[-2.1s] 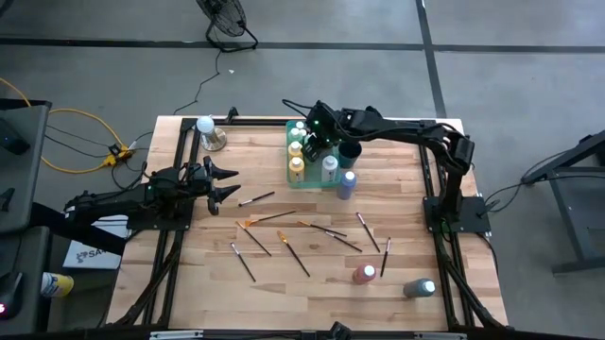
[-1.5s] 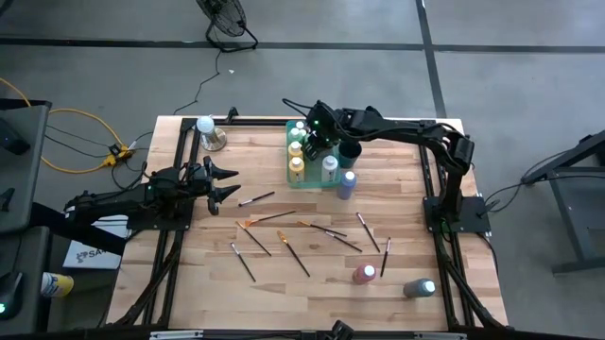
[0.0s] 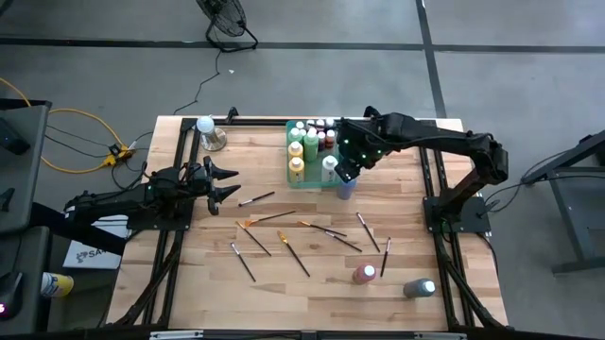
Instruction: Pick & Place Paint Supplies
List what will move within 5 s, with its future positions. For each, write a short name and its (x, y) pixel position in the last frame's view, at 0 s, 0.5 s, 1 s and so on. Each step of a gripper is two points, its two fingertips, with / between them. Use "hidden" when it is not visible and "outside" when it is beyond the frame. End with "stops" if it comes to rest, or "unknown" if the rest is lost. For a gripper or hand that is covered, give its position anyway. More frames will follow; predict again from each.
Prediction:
blue paint bottle: (347, 185) (347, 185) (347, 185) (348, 185) (351, 180) (349, 153) (334, 138) (325, 144) (323, 148) stops
robot's right gripper: (348, 171)/(359, 163) (345, 177)/(357, 170) (342, 181)/(354, 173) (347, 179)/(353, 175) (355, 175)/(360, 172) (361, 145)/(367, 142) (347, 134)/(353, 130) (334, 138)/(339, 134) (329, 142)/(334, 138) (324, 141)/(329, 136) (321, 140)/(329, 134)

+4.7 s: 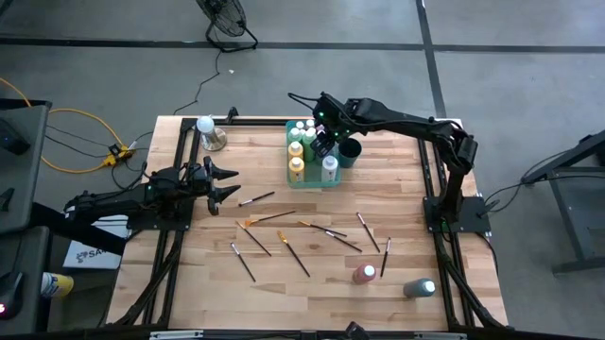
robot's right gripper: (322, 141)/(328, 135) (324, 138)/(334, 131) (351, 174)/(361, 167) (357, 198)/(370, 193) (372, 226)/(386, 221) (380, 246)/(394, 242) (416, 272)/(432, 270) (427, 286)/(444, 285) (425, 284)/(442, 283) (423, 291)/(439, 289) (426, 288)/(436, 287)

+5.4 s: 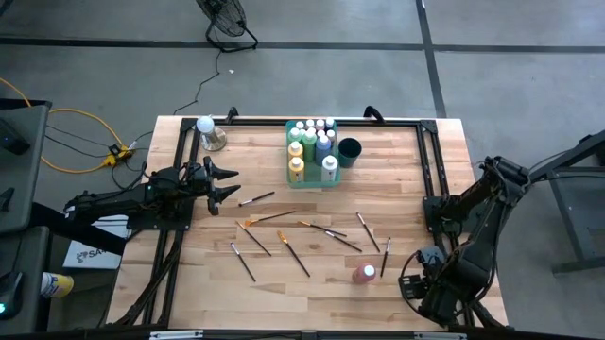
dark teal paint bottle: hidden hidden hidden hidden hidden (366, 171) (344, 162) (321, 153) (318, 157) stops
robot's right gripper: (420, 290)/(436, 287) (423, 288)/(432, 287) (422, 287)/(430, 286) (421, 268)/(429, 267) (406, 214)/(413, 214) (378, 165)/(384, 162) (353, 142)/(355, 134) (334, 150)/(335, 142) (324, 155)/(325, 148) (318, 156)/(320, 149) (316, 156)/(318, 148)

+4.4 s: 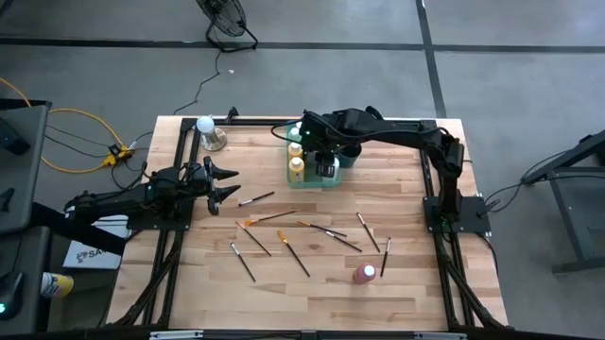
red paint bottle: (364, 274) (364, 274) (364, 274) (364, 274) (364, 274) hidden hidden hidden hidden hidden (338, 260)
robot's right gripper: (319, 156)/(321, 149) (317, 156)/(318, 148) (316, 151)/(320, 143) (351, 183)/(360, 177) (366, 229)/(380, 221) (366, 264)/(380, 257) (364, 271)/(378, 263) (364, 276)/(377, 268) (362, 275)/(376, 267) (366, 273)/(373, 269) (354, 262)/(360, 257)

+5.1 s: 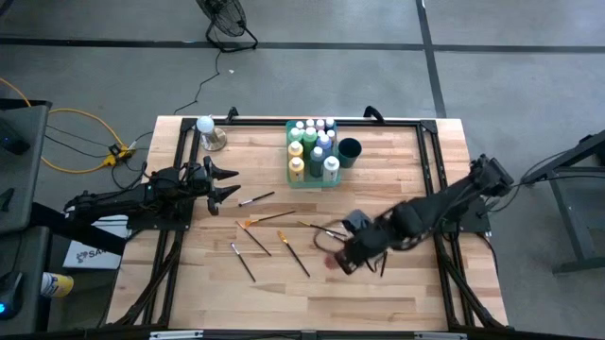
red paint bottle: (338, 260) (326, 210) (317, 183) (312, 172) stops
robot's right gripper: (348, 255)/(354, 250) (332, 202)/(336, 197) (328, 173)/(332, 168) (322, 167)/(326, 162) (318, 165)/(323, 160) (317, 166)/(325, 159) (351, 184)/(361, 178) (358, 207)/(367, 201) (354, 212)/(363, 206) (353, 215)/(361, 209) (352, 216)/(359, 211)

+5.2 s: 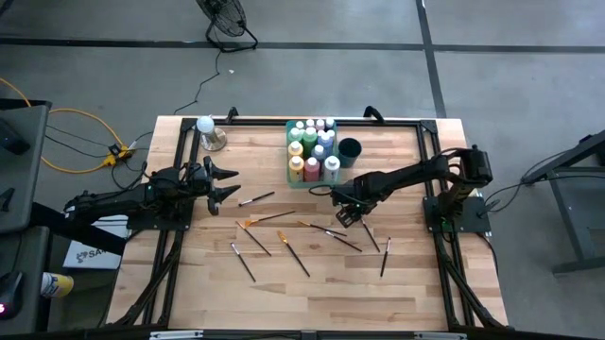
black-handled paintbrush: (368, 232) (368, 232) (366, 232) (361, 208) (353, 167) (347, 153) (341, 146) stops
robot's right gripper: (353, 216)/(358, 213) (354, 217)/(357, 214) (356, 216)/(356, 216) (352, 196)/(352, 196) (364, 139)/(364, 139) (355, 115)/(355, 114) (351, 121)/(351, 121) (347, 126)/(353, 124) (356, 161)/(364, 159) (385, 216)/(395, 215) (388, 234)/(398, 235)

